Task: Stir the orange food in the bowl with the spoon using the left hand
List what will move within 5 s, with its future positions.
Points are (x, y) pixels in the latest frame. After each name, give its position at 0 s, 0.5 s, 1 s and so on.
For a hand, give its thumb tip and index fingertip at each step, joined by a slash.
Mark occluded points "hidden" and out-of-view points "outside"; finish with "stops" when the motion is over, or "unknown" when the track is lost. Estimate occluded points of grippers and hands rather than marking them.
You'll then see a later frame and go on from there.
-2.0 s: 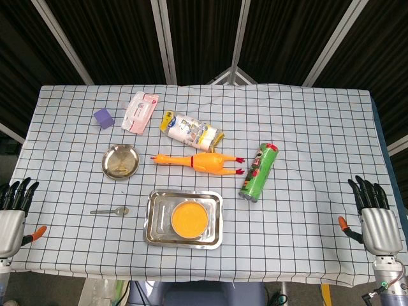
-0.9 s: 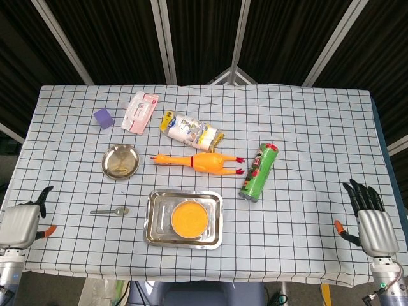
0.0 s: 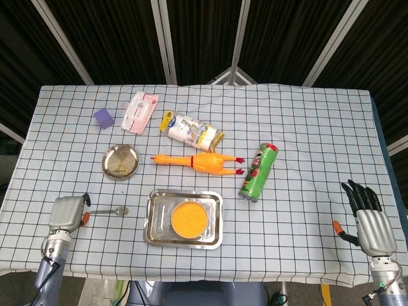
metal spoon: (111, 211) (111, 211) (113, 211) (116, 212) (117, 211) (117, 211) (117, 211) (117, 208) (131, 201) (161, 203) (180, 212)
left robot hand: (88, 213)/(89, 205) (96, 214)/(97, 207) (102, 214)/(103, 207) (106, 214)/(106, 208) (107, 214)/(108, 207) (109, 214)/(109, 208) (109, 213)/(109, 208) (109, 208)/(110, 205) (122, 200)/(123, 197) (152, 201)/(154, 198) (171, 209)/(173, 206)

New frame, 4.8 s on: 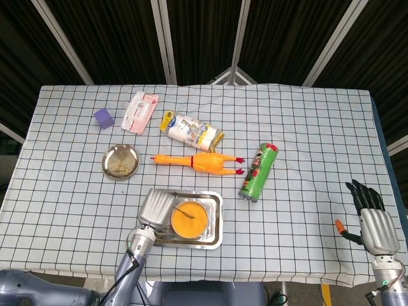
left robot hand: (171, 208)/(173, 205) (171, 211)/(174, 206) (146, 210)/(151, 185) (99, 222)/(102, 182) (131, 213)/(135, 192) (158, 210)/(163, 200) (170, 211)/(174, 204) stops

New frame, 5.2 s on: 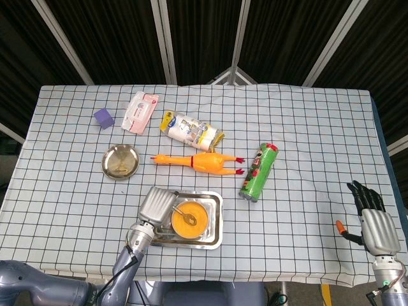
metal spoon: (181, 213) (182, 213) (182, 212) (180, 212) (183, 210) (188, 211) (190, 209) (191, 209) (195, 218) (189, 217) (184, 212)
left robot hand: (171, 209)/(174, 205) (172, 210)/(175, 205) (171, 208)/(173, 205) (170, 208)/(173, 204) (175, 206)/(178, 203) (184, 205)/(188, 203) (187, 202)/(191, 200) (187, 202)/(191, 200) (192, 211)/(196, 209) (186, 210)/(190, 208) (181, 206)/(186, 203)

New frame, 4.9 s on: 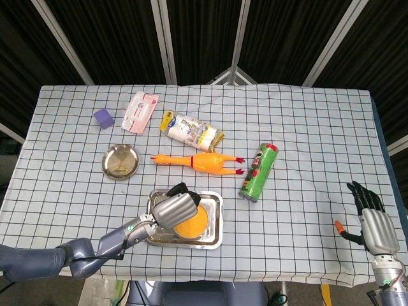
metal spoon: (184, 211) (188, 216) (193, 222) (187, 217) (194, 224) (187, 219) (186, 216) (191, 220) (193, 221) (187, 216) (182, 212)
left robot hand: (180, 205)/(185, 202) (185, 210)/(189, 207) (191, 216)/(195, 213) (185, 211)/(189, 208) (191, 219)/(196, 216) (184, 212)/(189, 210) (183, 210)/(187, 207) (188, 214)/(193, 212) (189, 214)/(194, 211) (183, 209)/(188, 206) (178, 205)/(182, 202)

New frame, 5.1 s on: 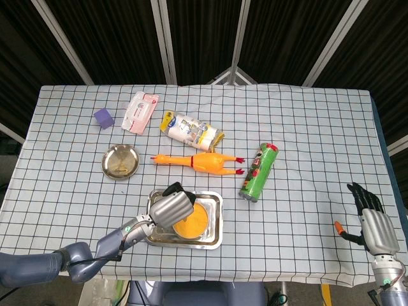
metal spoon: (181, 211) (184, 217) (183, 219) (189, 214) (190, 211) (180, 214) (186, 217) (191, 212) (191, 212) (197, 215) (191, 214)
left robot hand: (177, 204)/(181, 201) (180, 210)/(184, 207) (179, 212)/(184, 209) (185, 207)/(189, 204) (186, 204)/(190, 201) (176, 207)/(180, 204) (182, 210)/(186, 207) (187, 205)/(191, 203) (187, 205)/(191, 203) (193, 208)/(197, 206) (186, 207)/(191, 204)

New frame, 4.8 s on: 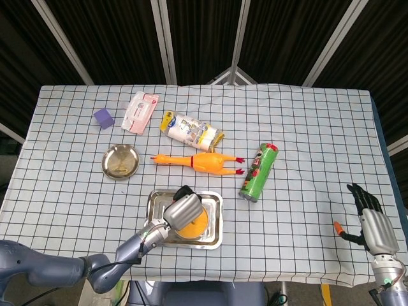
metal spoon: (190, 214) (192, 213) (191, 213) (185, 211) (184, 210) (173, 199) (139, 177) (110, 161) (107, 161) (113, 163) (115, 162)
left robot hand: (186, 207)/(190, 205) (188, 206)/(192, 203) (187, 206)/(191, 203) (180, 204)/(184, 201) (179, 203)/(183, 201) (167, 193)/(171, 190) (131, 173)/(135, 169) (101, 159)/(104, 155) (98, 159)/(101, 155) (105, 163)/(108, 159) (104, 164)/(108, 130)

